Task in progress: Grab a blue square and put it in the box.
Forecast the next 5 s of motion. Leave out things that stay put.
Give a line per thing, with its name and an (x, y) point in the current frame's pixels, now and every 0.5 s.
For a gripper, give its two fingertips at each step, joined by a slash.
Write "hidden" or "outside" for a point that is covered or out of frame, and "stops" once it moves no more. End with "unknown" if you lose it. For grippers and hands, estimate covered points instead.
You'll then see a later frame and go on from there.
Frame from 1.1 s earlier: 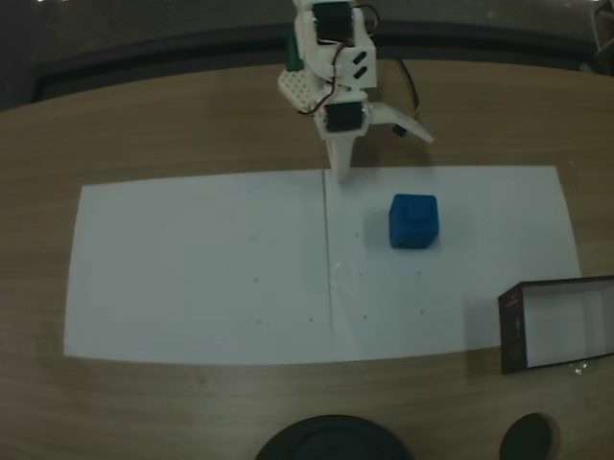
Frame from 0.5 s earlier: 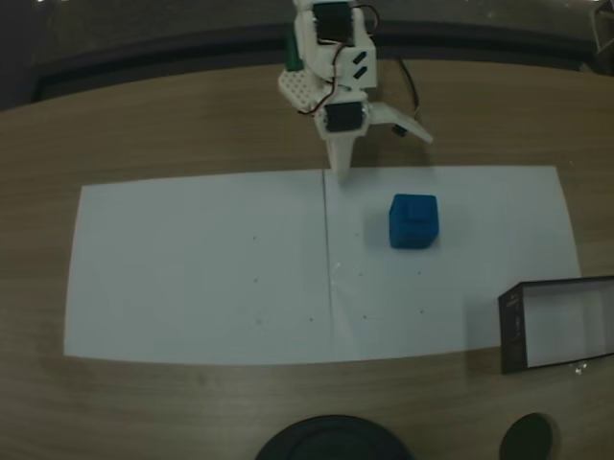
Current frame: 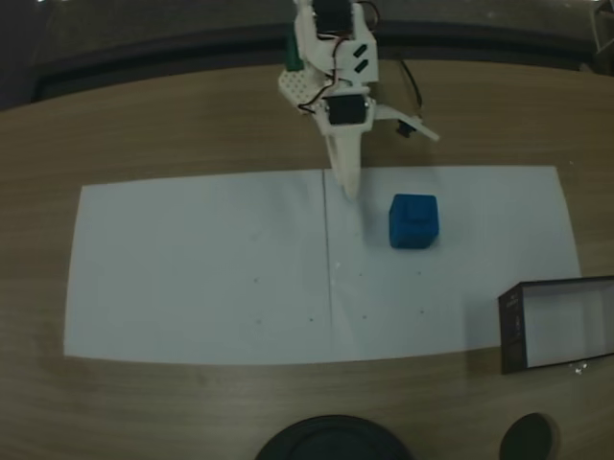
blue cube: (413, 221) (413, 221) (413, 221) (414, 222) (429, 222) (472, 220) (517, 237) (566, 292) (569, 309) (559, 312) (551, 315)
white robot gripper: (352, 199)/(342, 185) (429, 182)/(387, 162) (437, 249)/(402, 203) (427, 255)/(402, 211) (446, 242)/(420, 207) (493, 228)/(459, 196) (540, 237)/(501, 209) (586, 289)/(550, 269) (592, 308)/(556, 286) outside outside

